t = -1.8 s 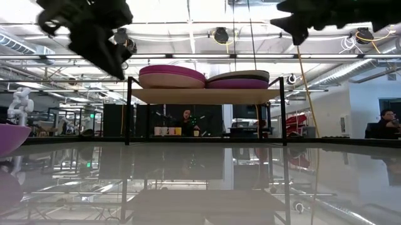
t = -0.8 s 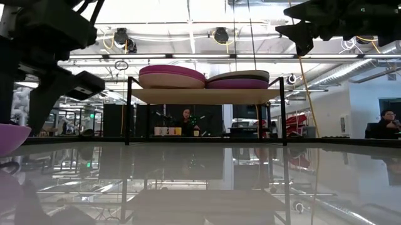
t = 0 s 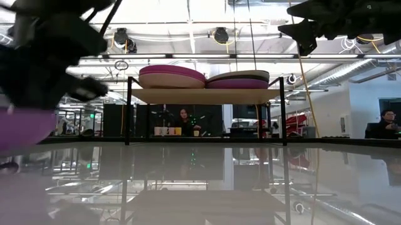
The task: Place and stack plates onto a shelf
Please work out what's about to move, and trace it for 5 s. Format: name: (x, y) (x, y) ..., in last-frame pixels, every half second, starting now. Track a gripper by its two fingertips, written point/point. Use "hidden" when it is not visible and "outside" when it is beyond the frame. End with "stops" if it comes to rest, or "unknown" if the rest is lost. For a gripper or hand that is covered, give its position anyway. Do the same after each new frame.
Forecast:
purple plate: (19, 128) (142, 45) (176, 45) (175, 63) (172, 69) stops
robot's left gripper: (37, 137)/(35, 137) (147, 42)/(146, 42) (165, 42)/(165, 42) (160, 68)/(161, 68) (159, 69)/(161, 67) (159, 44)/(161, 42) outside outside (126, 27)/(124, 23) (117, 45)/(115, 41) (115, 52)/(113, 48)
robot's right gripper: (291, 14)/(281, 28) (290, 15)/(281, 29) (288, 16)/(280, 30) (288, 17)/(280, 30) (288, 17)/(280, 30) (289, 19)/(280, 32) (299, 13)/(290, 26) (319, 6)/(307, 19) (314, 36)/(307, 44) (322, 33)/(315, 39) (313, 50)/(311, 52)

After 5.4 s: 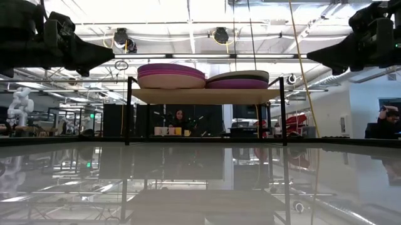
robot's left gripper: (115, 56)/(113, 52) (115, 63)/(113, 61) (114, 65)/(114, 65) (115, 74)/(115, 73) (116, 65)/(116, 65) stops

